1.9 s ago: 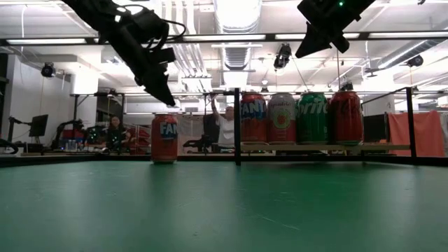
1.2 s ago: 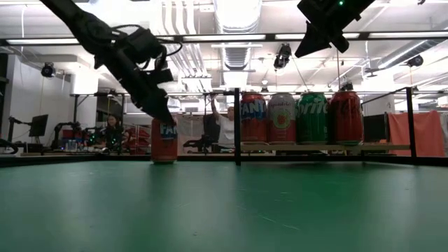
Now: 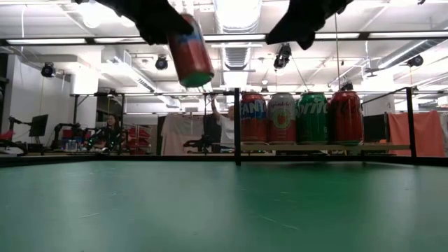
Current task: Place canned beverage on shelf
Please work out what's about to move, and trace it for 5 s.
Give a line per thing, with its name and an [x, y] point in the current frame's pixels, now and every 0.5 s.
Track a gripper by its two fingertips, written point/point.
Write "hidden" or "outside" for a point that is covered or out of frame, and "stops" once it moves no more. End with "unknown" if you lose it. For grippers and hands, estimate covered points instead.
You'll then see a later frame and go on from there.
orange Fanta can: [190, 51] [206, 36] [222, 17] [227, 3] [231, 14] [266, 33] [323, 38] [357, 56] [386, 59] [386, 71] [387, 82]
robot's left gripper: [191, 42]/[191, 32] [204, 33]/[203, 21] [219, 3]/outside outside outside outside [189, 1]/outside outside outside [193, 3]/outside [193, 2]/outside
robot's right gripper: [267, 42]/[267, 42] [251, 39]/[252, 43] [245, 2]/[247, 28] outside/[232, 15] [226, 4]/[235, 18] [260, 41]/[269, 46] [317, 39]/[329, 48] [351, 57]/[364, 65] [375, 61]/[392, 65] [384, 76]/[403, 80] [377, 82]/[397, 85]

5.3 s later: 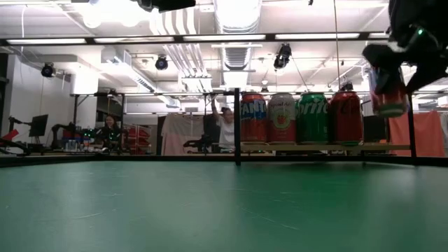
orange Fanta can: [388, 90] [389, 101] [388, 102] [380, 87] [355, 48] [316, 12] [293, 3] [291, 5] [291, 5] [288, 6] [286, 11]
robot's left gripper: [193, 2]/outside [193, 4]/outside [191, 12]/[195, 10] [183, 10]/[186, 6] [199, 7]/outside [225, 2]/outside [253, 5]/outside [266, 18]/outside [279, 21]/[299, 3] [287, 22]/[306, 6] [283, 28]/[299, 17]
robot's right gripper: [379, 91]/[401, 92] [379, 105]/[403, 106] [380, 105]/[404, 105] [373, 100]/[397, 100] [353, 53]/[372, 53] [308, 9]/[316, 20] outside/[295, 10] outside/[295, 14] outside/[295, 16] [289, 2]/[293, 19] outside/[296, 8]

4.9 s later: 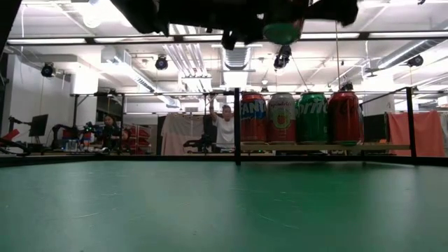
orange Fanta can: [287, 9] [280, 20] [279, 17] [279, 17] [281, 22] [314, 42] [348, 64] [354, 73] [361, 83] [363, 88] [364, 92]
robot's left gripper: [284, 24]/[301, 11] [273, 38]/[289, 29] [272, 33]/[288, 24] [272, 32]/[288, 22] [269, 28]/[289, 15] [253, 8]/outside outside outside outside outside outside
robot's right gripper: outside/[294, 17] outside outside outside/[276, 14] outside/[273, 21] [314, 27]/[317, 36] [342, 59]/[352, 62] [350, 72]/[362, 75] [347, 79]/[362, 81] [348, 84]/[362, 85] [348, 88]/[363, 88]

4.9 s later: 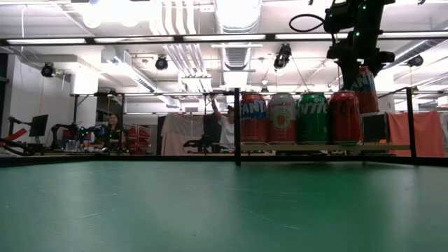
orange Fanta can: [363, 91] [366, 98] [369, 105] [370, 111] [370, 115] [370, 119] stops
red Coca-Cola can: [346, 118] [346, 118] [346, 118] [346, 118] [347, 119] [380, 146] [413, 149] [419, 150] [414, 149] stops
robot's left gripper: outside outside outside outside outside outside outside outside outside outside [214, 4]/[214, 4]
robot's right gripper: [348, 88]/[363, 88] [353, 97]/[368, 96] [354, 102]/[370, 101] [353, 107]/[369, 106] [344, 109]/[363, 110] [357, 119]/[376, 118] [354, 120]/[380, 118] [353, 110]/[376, 108] [344, 93]/[367, 93] [324, 52]/[335, 61] [379, 90]/[379, 90]

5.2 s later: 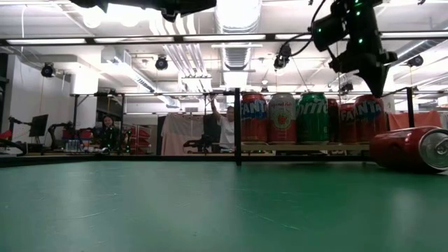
orange Fanta can: [370, 119] [365, 120] [358, 121] stops
red Coca-Cola can: [413, 149] [412, 149] [409, 149] [407, 149] [407, 149] [407, 149] [407, 149] [408, 149] [406, 149] [402, 149] [365, 126]
robot's left gripper: [213, 4]/[214, 3] [213, 4]/[213, 4] [213, 4]/[213, 4] [214, 4]/[214, 4] outside outside outside outside outside stops
robot's right gripper: [380, 96]/[380, 96] [374, 101]/[374, 101] [368, 103]/[368, 103] [367, 85]/[367, 85] [362, 46]/[362, 46] [385, 56]/[389, 57] [385, 91]/[402, 87] [390, 126]/[414, 121] [395, 157]/[423, 152] [395, 182]/[418, 178] [358, 148]/[369, 149]

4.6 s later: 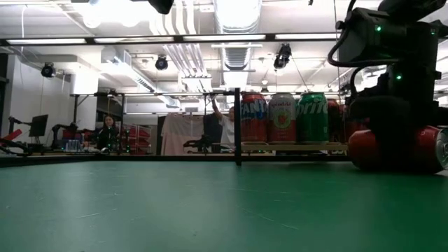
red Coca-Cola can: [401, 149] [356, 120] [338, 103] [321, 86] [318, 84] [319, 86] [319, 87] [320, 87] [319, 86] hidden hidden
robot's left gripper: outside outside [238, 16]/outside [268, 56]/[280, 37] [265, 71]/[281, 52] [276, 62]/[286, 41] [283, 68]/[296, 43] [300, 74]/[315, 52] [289, 62]/[302, 41] outside outside
robot's right gripper: [395, 182]/[416, 178] [347, 137]/[356, 140] [298, 89]/[298, 96] [304, 96]/[301, 100] [308, 102]/[305, 104] [310, 104]/[306, 106] [310, 103]/[306, 105] [310, 103]/[306, 105] [310, 93]/[307, 97] outside/[309, 2] outside

